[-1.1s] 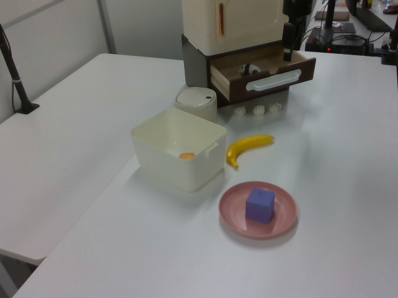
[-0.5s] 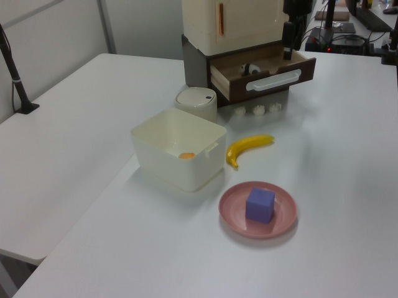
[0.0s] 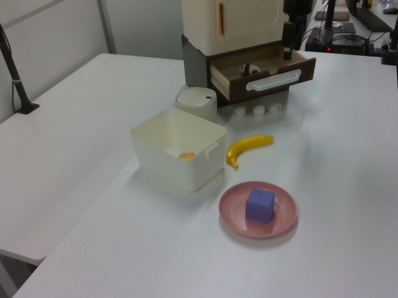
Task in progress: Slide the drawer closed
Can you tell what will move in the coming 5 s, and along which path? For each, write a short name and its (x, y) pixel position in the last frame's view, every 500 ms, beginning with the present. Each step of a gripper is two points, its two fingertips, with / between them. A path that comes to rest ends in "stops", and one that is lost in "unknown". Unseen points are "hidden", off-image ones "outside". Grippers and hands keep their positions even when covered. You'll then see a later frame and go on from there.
brown drawer with white handle: (262, 71) (262, 71) (262, 71) (262, 71) (262, 71) (261, 69) (256, 65) (250, 59) stops
gripper: (296, 50)/(288, 59) (296, 50)/(288, 59) (293, 57)/(290, 60) (291, 63)/(289, 64) (290, 84)/(288, 85) (274, 91)/(273, 91) (267, 80)/(267, 80) (258, 71)/(258, 71) (260, 70)/(259, 71) (283, 60)/(280, 63) (291, 45)/(287, 54)

